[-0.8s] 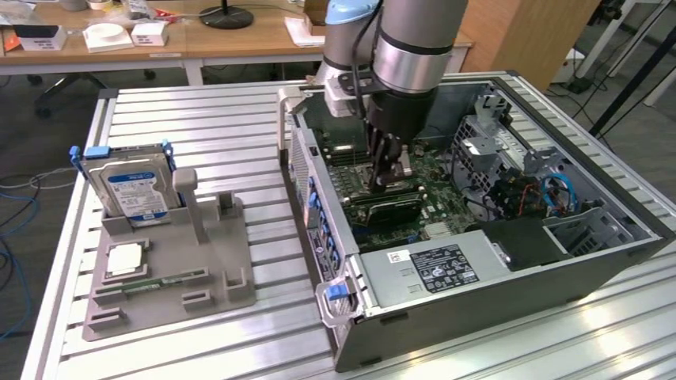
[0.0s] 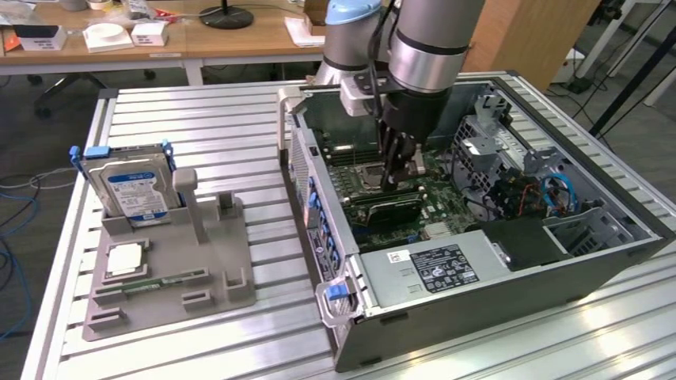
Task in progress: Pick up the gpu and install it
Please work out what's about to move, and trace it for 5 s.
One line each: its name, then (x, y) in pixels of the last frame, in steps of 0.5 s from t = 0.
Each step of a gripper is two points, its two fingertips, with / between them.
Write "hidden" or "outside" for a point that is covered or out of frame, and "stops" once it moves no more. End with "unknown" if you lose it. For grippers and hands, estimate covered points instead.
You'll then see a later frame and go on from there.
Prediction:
gripper: (387, 190)/(387, 190) (391, 192)/(391, 192) (393, 194)/(393, 195) (393, 198)/(393, 198) (393, 201)/(393, 201) stops

